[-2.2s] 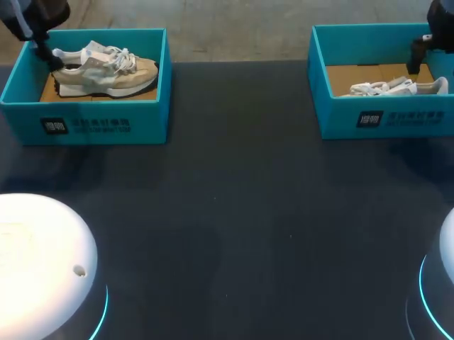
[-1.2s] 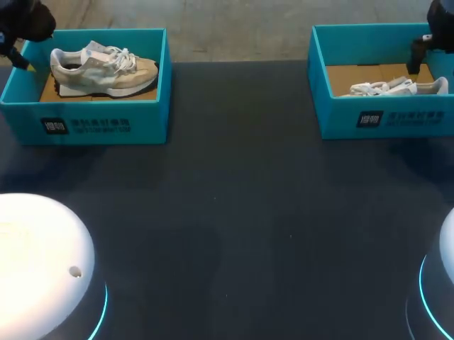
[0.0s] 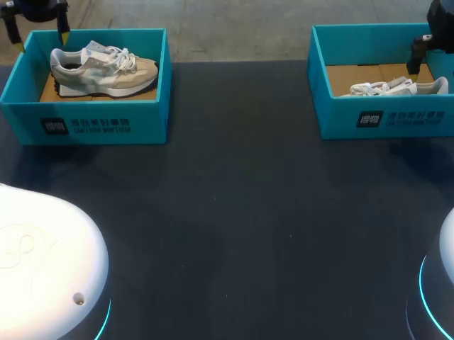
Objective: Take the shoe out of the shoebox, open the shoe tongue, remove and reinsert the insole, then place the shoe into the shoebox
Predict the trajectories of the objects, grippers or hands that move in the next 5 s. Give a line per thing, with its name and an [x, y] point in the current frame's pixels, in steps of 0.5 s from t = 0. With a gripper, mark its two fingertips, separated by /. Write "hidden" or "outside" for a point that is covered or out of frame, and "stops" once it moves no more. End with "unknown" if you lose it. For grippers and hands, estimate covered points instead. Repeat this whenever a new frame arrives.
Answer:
beige and white sneaker: [104, 71] [104, 71] [104, 71] [104, 71] [104, 71] [104, 71] [104, 71] [104, 71] [104, 69] [103, 62] [93, 43]
robot's left gripper: [60, 42]/[24, 50] [59, 40]/[22, 42] [64, 36]/[29, 36] [64, 35]/[30, 35] [64, 37]/[38, 37] [68, 48]/[40, 48] [71, 60]/[46, 60] [69, 67]/[48, 68] [70, 70]/[51, 71] [62, 68]/[56, 68] [47, 50]/[41, 50]

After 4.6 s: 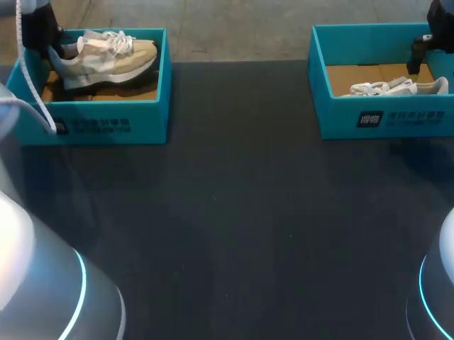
beige and white sneaker: [103, 61] [91, 38] [77, 15] [74, 8] [83, 8] [97, 15] [110, 33] [126, 58] [152, 88] [179, 119] [206, 149]
robot's left gripper: [59, 65]/[54, 65] [44, 47]/[38, 47] [27, 24]/[20, 24] [24, 17]/[17, 16] [31, 17]/[24, 16] [42, 24]/[35, 23] [50, 42]/[42, 41] [59, 59]/[51, 58] [77, 87]/[69, 86] [108, 124]/[100, 123] [135, 151]/[127, 150]

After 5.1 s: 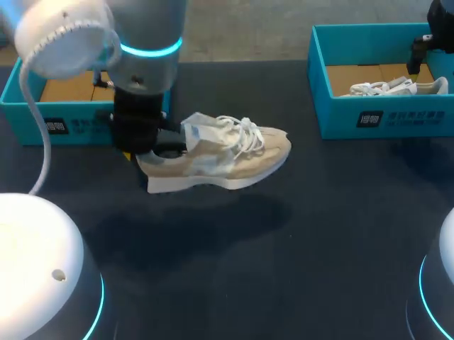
beige and white sneaker: [212, 155] [221, 171] [230, 186] [239, 199] [241, 206] stops
robot's left gripper: [140, 157]/[131, 156] [151, 173]/[143, 173] [168, 193]/[161, 192] [178, 201]/[171, 201] [181, 208]/[174, 207] [183, 210]/[170, 208] [196, 189]/[157, 192] [174, 165]/[137, 181] [169, 163]/[132, 182] [147, 164]/[117, 191] [136, 168]/[115, 199]

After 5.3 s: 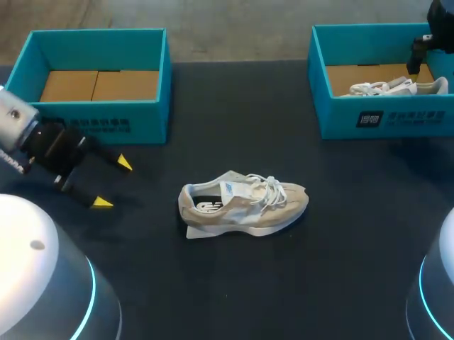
robot's left gripper: [128, 173]/[112, 205] [121, 182]/[112, 215] [121, 184]/[114, 217] [120, 180]/[114, 213] [138, 183]/[139, 213] [159, 191]/[161, 221] [176, 197]/[177, 228] [192, 198]/[195, 228] [197, 198]/[201, 228] [200, 198]/[204, 228] [202, 201]/[207, 229]

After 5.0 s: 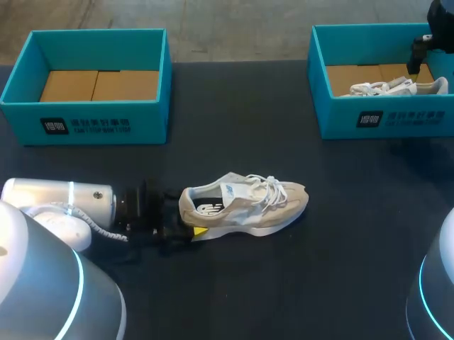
robot's left gripper: [202, 201]/[207, 229] [200, 199]/[202, 226] [196, 199]/[196, 226] stops
robot's right gripper: [414, 81]/[453, 77] [414, 81]/[453, 77] [414, 81]/[453, 77] [414, 81]/[453, 77] [398, 87]/[436, 86] [348, 94]/[388, 94] [306, 117]/[345, 117] [280, 139]/[318, 136] [276, 140]/[315, 136] [242, 148]/[282, 144] [219, 170]/[258, 165]

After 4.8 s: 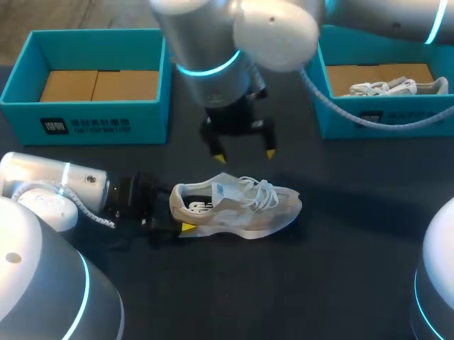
robot's right gripper: [228, 159]/[267, 155] [212, 182]/[251, 176] [203, 194]/[240, 185] [203, 205]/[238, 196] [217, 207]/[251, 197] [235, 201]/[256, 194] [254, 193]/[257, 192] [277, 189]/[280, 188] [274, 199]/[300, 193] [273, 192]/[307, 183] [263, 167]/[297, 155]

